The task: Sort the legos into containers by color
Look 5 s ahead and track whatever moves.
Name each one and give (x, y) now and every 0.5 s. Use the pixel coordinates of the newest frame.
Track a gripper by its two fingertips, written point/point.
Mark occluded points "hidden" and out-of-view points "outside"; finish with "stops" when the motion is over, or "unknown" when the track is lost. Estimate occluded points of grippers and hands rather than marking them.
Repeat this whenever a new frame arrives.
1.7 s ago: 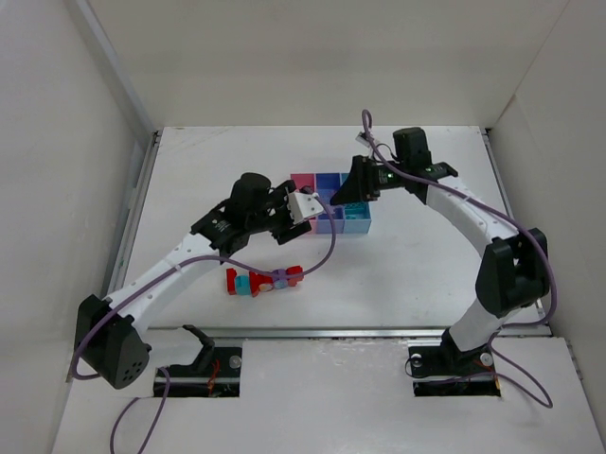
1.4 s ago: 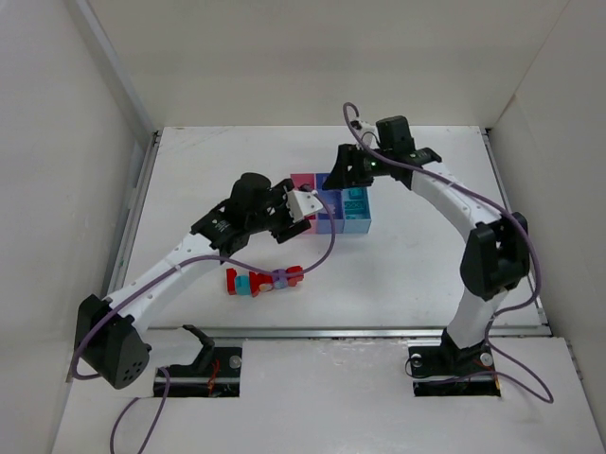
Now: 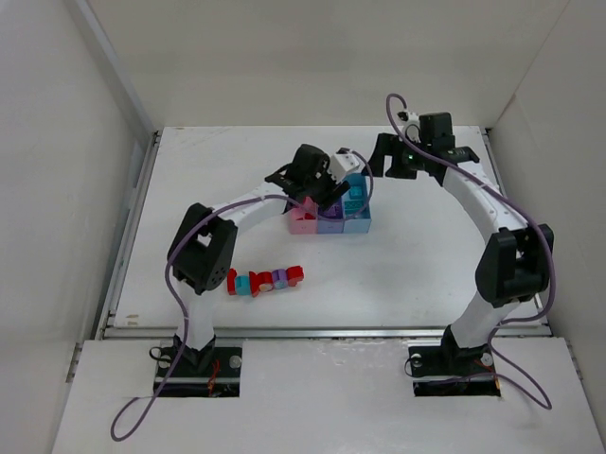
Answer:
long red lego brick: (231, 281) (231, 281) (231, 281) (231, 281) (232, 282) (234, 279) (240, 264) (247, 249) (252, 243) (255, 242) (245, 252)
teal lego brick: (242, 285) (242, 285) (242, 285) (242, 285) (243, 285) (246, 281) (251, 267) (257, 252) (261, 247) (263, 246) (254, 255)
long red lego brick: (254, 283) (254, 283) (254, 283) hidden (256, 283) (258, 279) (263, 266) (269, 251) (273, 247) (275, 245) (266, 254)
rounded red printed lego: (265, 281) (265, 281) (265, 281) (265, 281) hidden hidden hidden (285, 244) (287, 243) (289, 242) (280, 251)
rounded purple lego brick: (279, 278) (279, 278) (279, 278) (279, 278) hidden hidden hidden (300, 238) (302, 237) (304, 237) (295, 247)
red lego brick: (292, 276) (292, 276) (292, 276) (292, 276) (292, 275) (295, 271) (302, 256) (309, 239) (312, 232) (313, 231) (306, 242)
small red lego brick: (299, 273) (299, 273) (299, 273) (299, 273) (300, 272) (302, 268) (309, 253) (317, 236) (320, 230) (322, 228) (336, 216)
robot's left gripper: (325, 182)/(337, 198) (318, 174)/(336, 200) (301, 174)/(309, 210) (267, 246)/(270, 281) (279, 259)/(281, 291) (285, 269)/(287, 279) (298, 237)/(299, 248) (305, 234)/(305, 246) (307, 233)/(307, 245) (307, 232)/(307, 244) (296, 246)/(297, 257)
robot's right gripper: (363, 172)/(385, 173) (368, 171)/(390, 172) (376, 165)/(400, 164) (320, 236)/(339, 220) (322, 238)/(343, 226) (322, 234)/(344, 222) (333, 222)/(351, 210) (326, 233)/(334, 213) (318, 235)/(322, 216) (314, 232)/(316, 220) (338, 223)/(343, 211)

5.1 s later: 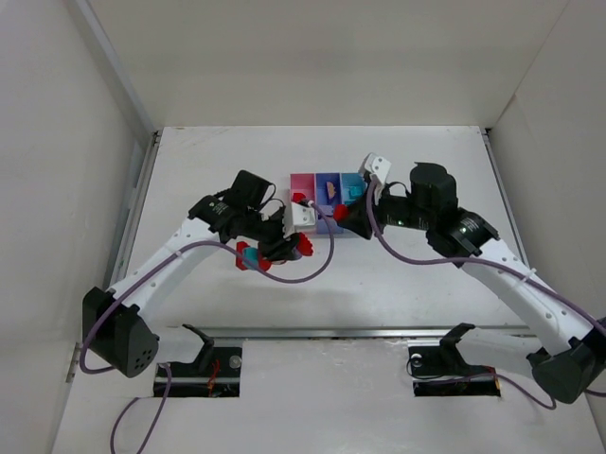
long red lego brick: (241, 255) (228, 262) (228, 262) (233, 255) (243, 246) (244, 245) (235, 255) (232, 254) (233, 251) (239, 247) (242, 244)
long red lego brick: (263, 256) (252, 256) (252, 256) (257, 251) (265, 246) (267, 245) (257, 253) (255, 249) (256, 245) (261, 243) (264, 243)
rounded red printed lego: (277, 253) hidden hidden (275, 242) (280, 241) (281, 240) (271, 247) hidden hidden (275, 237) (277, 237)
rounded purple lego brick: (293, 250) (280, 242) (279, 241) (284, 238) (294, 236) (295, 235) (286, 241) (282, 235) (282, 230) (289, 230) (293, 230)
red lego brick: (304, 245) (291, 236) (289, 234) (295, 231) (304, 230) (305, 228) (316, 190) (310, 190) (305, 193) (305, 194) hidden
small red lego brick: (340, 212) (299, 176) (305, 189) (308, 200) hidden hidden (309, 204) (309, 204) (309, 204) (309, 204) hidden
robot's left gripper: (295, 245)/(296, 256) (278, 237)/(283, 247) (277, 235)/(282, 245) (280, 236)/(285, 246) (297, 232)/(298, 243) (297, 231)/(299, 242) (285, 238)/(288, 248) (278, 225)/(283, 235) (278, 224)/(284, 234) (294, 224)/(297, 235) (295, 230)/(296, 241)
robot's right gripper: (337, 220)/(342, 209) (297, 178)/(305, 174) (295, 189)/(306, 185) (303, 204)/(322, 186) (308, 243)/(307, 217) (305, 236)/(304, 224) (320, 199)/(323, 191) (301, 189)/(309, 188) (291, 184)/(310, 181) (307, 220)/(311, 204) (302, 241)/(301, 221)

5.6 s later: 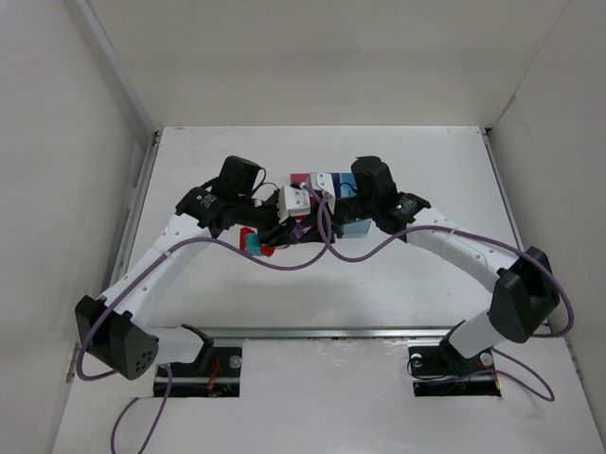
teal lego brick: (254, 244) hidden hidden (240, 243) hidden hidden hidden hidden hidden hidden hidden
long red lego brick: (266, 242) hidden hidden (270, 243) (268, 238) (269, 236) (273, 238) stops
rounded red printed lego: (280, 237) (278, 239) (278, 240) (284, 238) hidden hidden (288, 233) (294, 235) stops
rounded purple lego brick: (296, 231) (296, 231) (297, 231) (304, 225) (324, 200) (326, 198) (326, 199) hidden hidden hidden hidden
robot's left gripper: (297, 229)/(298, 240) (294, 221)/(296, 258) (284, 232)/(286, 248) (287, 231)/(289, 243) (278, 225)/(282, 235) (278, 224)/(283, 234) (284, 224)/(288, 235) (294, 231)/(295, 243) (295, 230)/(296, 243) (292, 219)/(295, 259) (280, 216)/(287, 255)
robot's right gripper: (298, 240)/(296, 229) (297, 238)/(296, 227) (297, 238)/(296, 227) (305, 232)/(305, 222) (332, 204)/(340, 201) (331, 193)/(341, 192) (319, 210)/(338, 191) (300, 251)/(301, 222) (294, 242)/(293, 228) stops

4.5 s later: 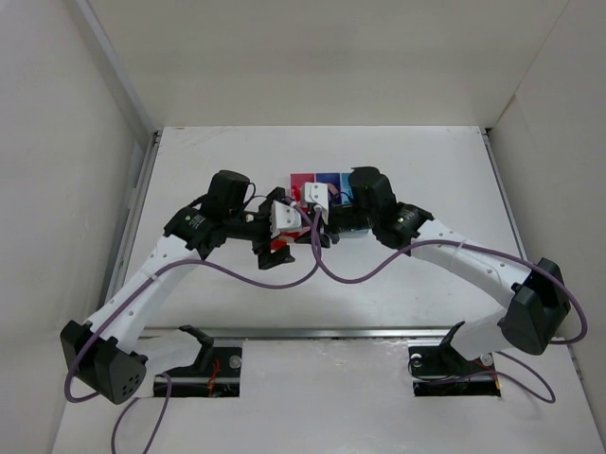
long red lego brick: (277, 242) (275, 240) (276, 240) (278, 238) (287, 221) (296, 205) (299, 201) stops
rounded red printed lego: (294, 233) (296, 233) (303, 226) (314, 208) (312, 202) (309, 196) (306, 203) stops
robot's left gripper: (292, 219)/(295, 259) (280, 216)/(287, 255) (282, 224)/(286, 249) (267, 239)/(273, 262) (268, 223)/(281, 242) (277, 212)/(291, 229) (290, 193)/(305, 208) (284, 178)/(305, 204) (221, 192)/(237, 221) (216, 193)/(214, 225) (227, 219)/(226, 228)
robot's right gripper: (293, 240)/(293, 227) (293, 239)/(293, 227) (294, 238)/(295, 226) (336, 207)/(340, 199) (310, 193)/(318, 191) (298, 188)/(318, 185) (330, 165)/(352, 162) (339, 167)/(362, 164) (335, 172)/(357, 166) (332, 176)/(353, 167) (330, 177)/(351, 168)

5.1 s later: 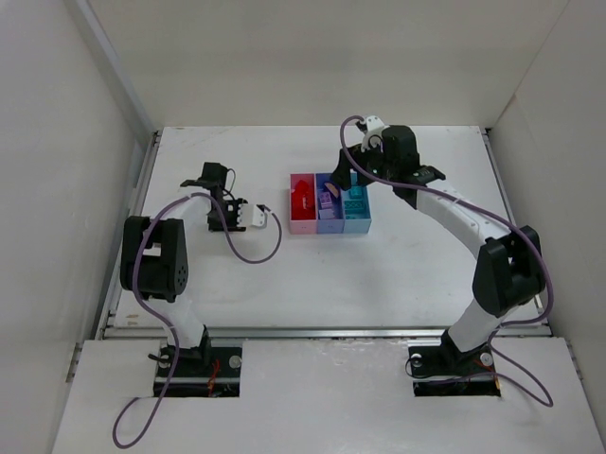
long red lego brick: hidden (276, 159) (301, 171) (305, 174) (308, 172) (312, 178) (307, 187) (306, 189) hidden hidden (306, 189)
teal lego brick: hidden hidden (290, 185) (294, 188) (296, 188) hidden hidden hidden (353, 202) (356, 205) (356, 205)
robot's left gripper: (227, 219)/(226, 229) (252, 174)/(255, 185) (297, 175)/(301, 188) (302, 178)/(306, 191) (293, 178)/(299, 190) (262, 191)/(271, 198) (260, 191)/(269, 197) (310, 181)/(317, 189) (352, 189)/(358, 197) (345, 163)/(371, 183) (179, 184)/(216, 180)
robot's right gripper: (330, 177)/(351, 168) (339, 171)/(364, 160) (308, 178)/(324, 166) (297, 176)/(308, 169) (303, 171)/(309, 169) (299, 176)/(307, 177) (287, 177)/(311, 181) (363, 137)/(389, 146) (393, 165)/(420, 175) (400, 166)/(428, 175) (433, 170)/(465, 185)

